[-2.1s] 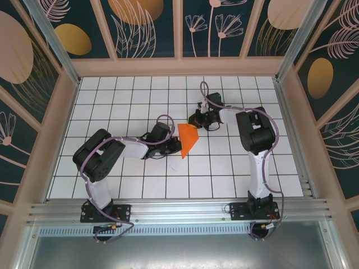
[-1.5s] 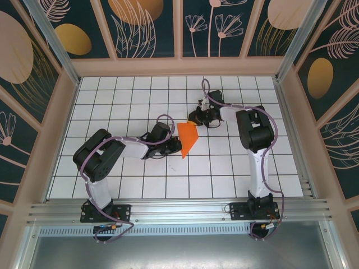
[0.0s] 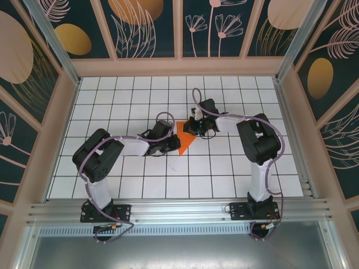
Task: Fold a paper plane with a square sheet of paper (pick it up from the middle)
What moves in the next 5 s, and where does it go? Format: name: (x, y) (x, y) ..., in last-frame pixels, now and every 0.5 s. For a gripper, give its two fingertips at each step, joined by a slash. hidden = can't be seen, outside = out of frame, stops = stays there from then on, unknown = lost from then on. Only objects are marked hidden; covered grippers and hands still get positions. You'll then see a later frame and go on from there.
orange folded paper: (186, 134) (185, 134) (185, 134) (188, 138) (191, 143) (192, 145) stops
robot's left gripper: (178, 145)/(179, 144) (173, 141)/(175, 140) (177, 142)/(178, 142) (179, 144)/(179, 144) (185, 153)/(185, 153) (184, 153)/(184, 153) (184, 144)/(186, 144) (184, 149)/(185, 149) (185, 150)/(185, 149) stops
robot's right gripper: (183, 131)/(183, 131) (184, 133)/(184, 133) (183, 133)/(184, 133) (192, 127)/(195, 129) (204, 143)/(210, 146) (202, 144)/(209, 148) (201, 144)/(207, 147) (199, 143)/(206, 147) (200, 143)/(205, 147) (197, 142)/(203, 145) (197, 140)/(203, 144)

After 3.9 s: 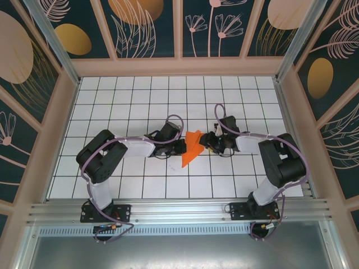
orange folded paper: (192, 145) (193, 145) (194, 146) (194, 146) (194, 147) (194, 146) (201, 134) (201, 130) (193, 137) (185, 143) (182, 145)
robot's left gripper: (185, 149)/(185, 149) (185, 150)/(186, 150) (186, 151)/(187, 151) (187, 152)/(188, 152) (187, 152)/(188, 152) (188, 153)/(189, 152) (178, 140)/(183, 139) (152, 136)/(157, 134) (141, 136)/(146, 133) (147, 141)/(153, 138) (163, 144)/(168, 142)
robot's right gripper: (199, 143)/(205, 147) (198, 142)/(204, 146) (197, 139)/(202, 143) (197, 143)/(202, 148) (195, 141)/(198, 144) (195, 143)/(196, 144) (201, 130)/(201, 130) (205, 132)/(205, 132) (178, 145)/(185, 142) (179, 135)/(187, 134) (186, 144)/(187, 144)

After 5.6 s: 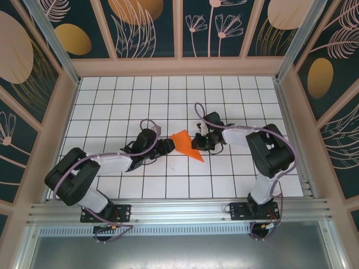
orange folded paper: (185, 144) (185, 144) (185, 144) (187, 141) (187, 141) (187, 141) (186, 141) (185, 141) (181, 141) stops
robot's left gripper: (169, 147)/(174, 145) (172, 150)/(179, 146) (178, 149)/(182, 146) (181, 145)/(181, 145) (181, 144)/(181, 144) (182, 145)/(182, 145) (182, 145)/(182, 145) (178, 145)/(183, 142) (164, 139)/(172, 134) (164, 139)/(171, 135) (167, 138)/(174, 134)
robot's right gripper: (192, 147)/(193, 148) (193, 147)/(194, 147) (193, 147)/(194, 147) (194, 143)/(199, 144) (190, 152)/(196, 147) (193, 157)/(196, 150) (193, 152)/(194, 149) (192, 149)/(192, 149) (183, 146)/(183, 146) (180, 151)/(180, 150) (185, 151)/(185, 151)

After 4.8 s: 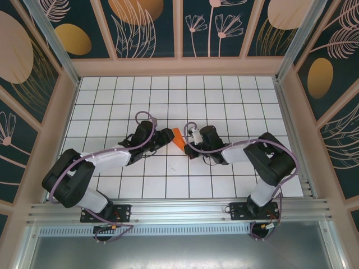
robot's left gripper: (165, 138)/(172, 134) (169, 139)/(175, 135) (176, 142)/(180, 140) (181, 141)/(186, 138) (181, 141)/(185, 139) (180, 142)/(184, 140) (180, 143)/(184, 141) (179, 143)/(184, 140) (180, 142)/(185, 139) (177, 144)/(181, 142) (177, 145)/(181, 143)
robot's right gripper: (184, 148)/(184, 148) (185, 151)/(185, 151) (185, 151)/(185, 151) (185, 151)/(185, 151) (184, 152)/(187, 152) (185, 152)/(188, 152) (187, 153)/(187, 153) (186, 156)/(187, 156) stops

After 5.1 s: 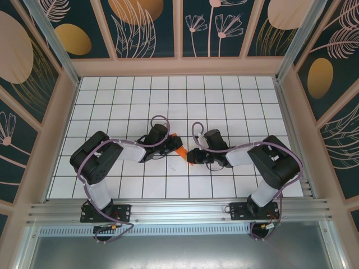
robot's right gripper: (186, 158)/(187, 158) (188, 160)/(190, 160) (188, 159)/(190, 159) (189, 159)/(189, 159) (189, 160)/(190, 160) (190, 158)/(191, 159) (191, 161)/(192, 161) (193, 161)/(193, 161) (188, 153)/(188, 153) (184, 156)/(184, 156) (185, 157)/(185, 157)

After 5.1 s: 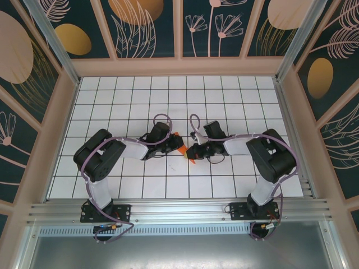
robot's left gripper: (179, 144)/(182, 142) (180, 144)/(182, 142) (180, 144)/(182, 142) (180, 143)/(182, 142) (180, 143)/(183, 142) (178, 141)/(181, 140) (175, 137)/(179, 136) (169, 132)/(173, 131) (161, 119)/(165, 117) (165, 135)/(170, 134) (174, 141)/(178, 139)
robot's right gripper: (186, 157)/(186, 157) (188, 160)/(189, 160) (191, 162)/(191, 162) (189, 158)/(189, 158) (185, 154)/(186, 154) stops

